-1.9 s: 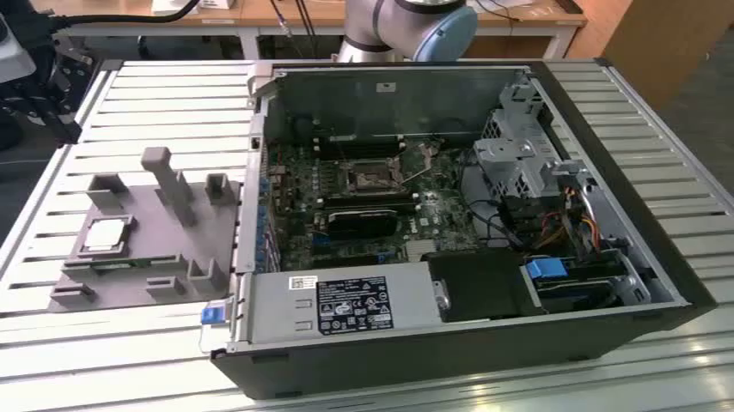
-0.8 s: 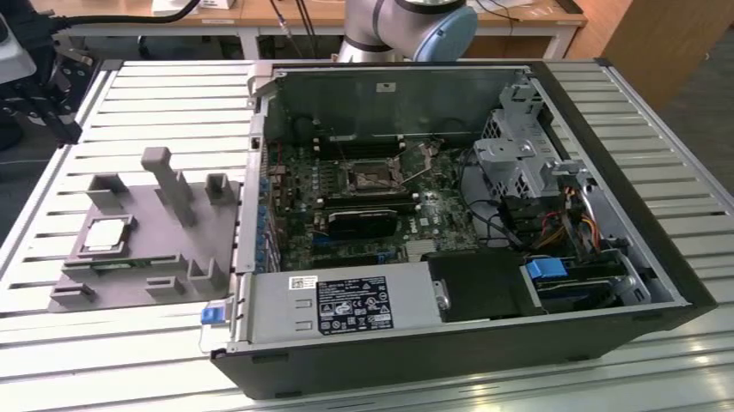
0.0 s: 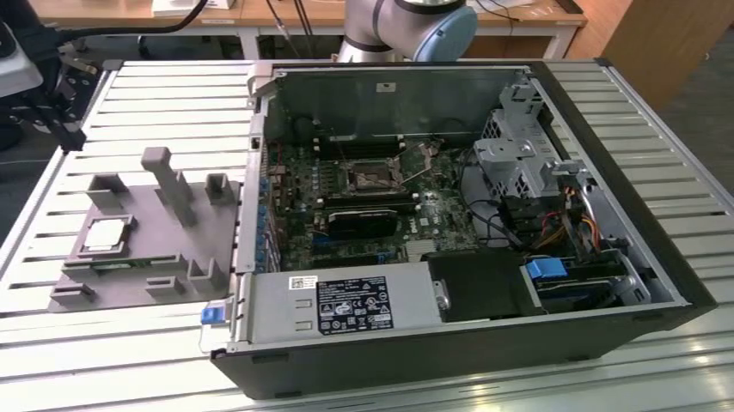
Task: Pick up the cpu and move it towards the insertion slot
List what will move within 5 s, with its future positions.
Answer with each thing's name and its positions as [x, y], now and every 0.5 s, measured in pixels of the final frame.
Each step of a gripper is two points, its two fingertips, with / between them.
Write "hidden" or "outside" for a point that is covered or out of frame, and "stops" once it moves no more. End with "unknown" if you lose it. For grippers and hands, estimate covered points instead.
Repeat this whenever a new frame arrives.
gripper: [78, 144]/[78, 144] [82, 150]/[82, 150] [86, 155]/[85, 155] [88, 160]/[88, 160] [90, 163]/[90, 163] [92, 167]/[92, 167] [94, 170]/[94, 170] [95, 174]/[94, 174] [96, 176]/[95, 176] stops

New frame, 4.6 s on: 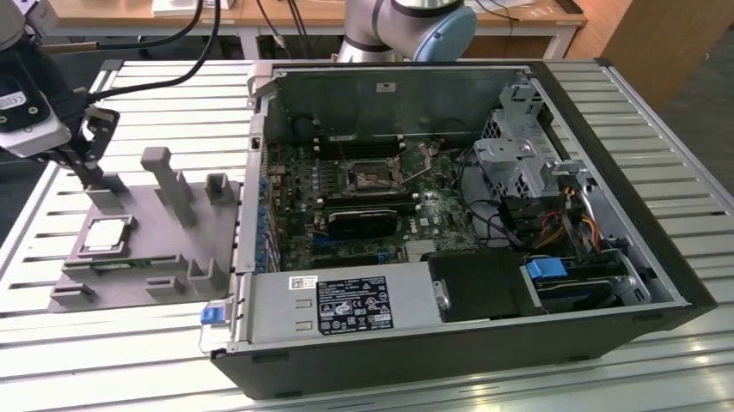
gripper: [97, 179]/[96, 179] [98, 181]/[97, 181] [99, 183]/[98, 183] [100, 186]/[100, 186] [102, 190]/[102, 190] [102, 194]/[102, 194] [100, 198]/[100, 198] [100, 203]/[100, 203] [101, 207]/[101, 207] [102, 210]/[102, 210] [103, 214]/[103, 214]

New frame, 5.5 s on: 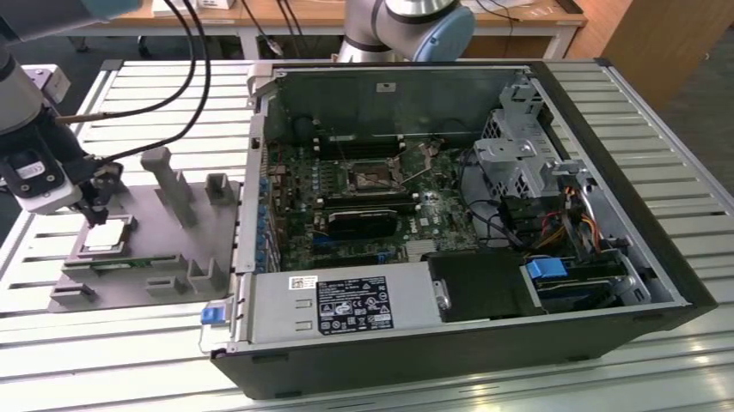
gripper: [103, 219]/[103, 219] [103, 224]/[103, 224] [103, 227]/[102, 227] [103, 231]/[103, 231] [103, 232]/[103, 232] [105, 232]/[102, 232] [112, 231]/[95, 233] [119, 230]/[86, 233] [123, 229]/[81, 232] stops

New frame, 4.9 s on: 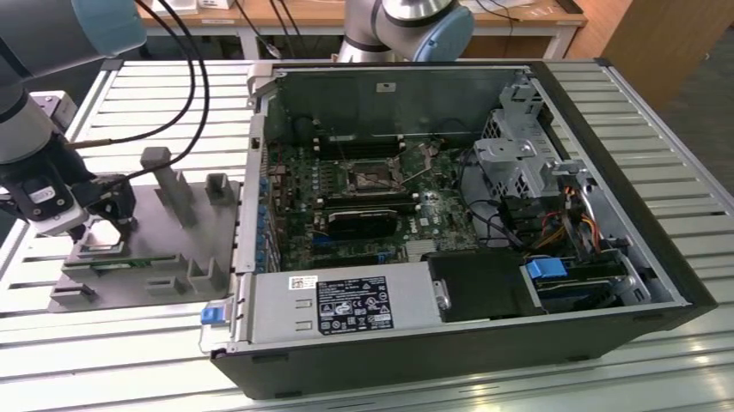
silver square CPU: [104, 235] [104, 235] [104, 235] [104, 235] [105, 234] [105, 234] [104, 232] [100, 229] [97, 226] [93, 222] [89, 218]
gripper: [127, 231]/[85, 235] [129, 233]/[87, 237] [130, 235]/[89, 238] [130, 235]/[89, 239] [129, 236]/[91, 239] [127, 236]/[94, 239] [126, 235]/[93, 238] [123, 231]/[89, 234] [120, 228]/[85, 231] [118, 225]/[83, 228] [115, 222]/[80, 225]

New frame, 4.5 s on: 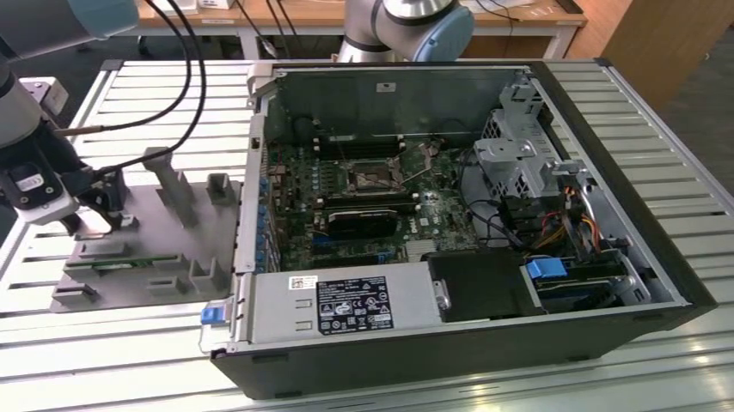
silver square CPU: [93, 222] [89, 218] [86, 214] [83, 211] [79, 207] [75, 203] [71, 199] [67, 194] [62, 189] [58, 184] [52, 178]
gripper: [118, 225]/[83, 228] [115, 222]/[80, 225] [112, 218]/[76, 221] [110, 215]/[73, 218] [107, 212]/[70, 215] [105, 209]/[67, 212] [102, 205]/[64, 208] [97, 199]/[59, 202] [92, 193]/[53, 196] [88, 187]/[47, 190] [83, 181]/[41, 184]

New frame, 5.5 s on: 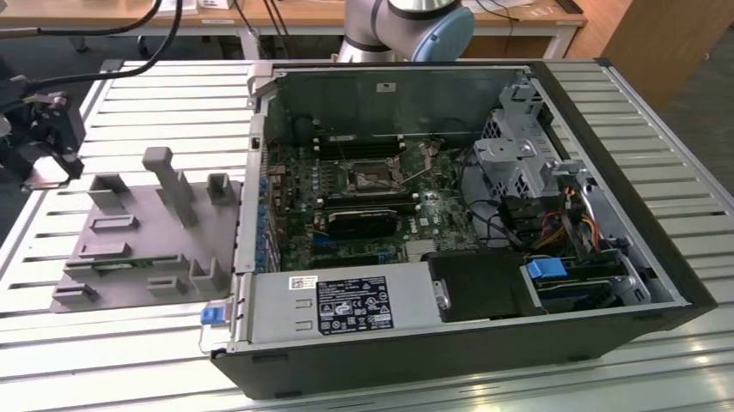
silver square CPU: [46, 172] [38, 162] [31, 153] [24, 144] [17, 135] [10, 125] [4, 116] [1, 109] [1, 108] [6, 108] [14, 108]
gripper: [77, 173]/[34, 176] [69, 163]/[25, 166] [63, 155]/[18, 158] [56, 146]/[10, 149] [48, 136]/[2, 139] [42, 127]/outside [34, 116]/outside [30, 110]/outside [31, 110]/outside [38, 110]/outside [47, 109]/outside

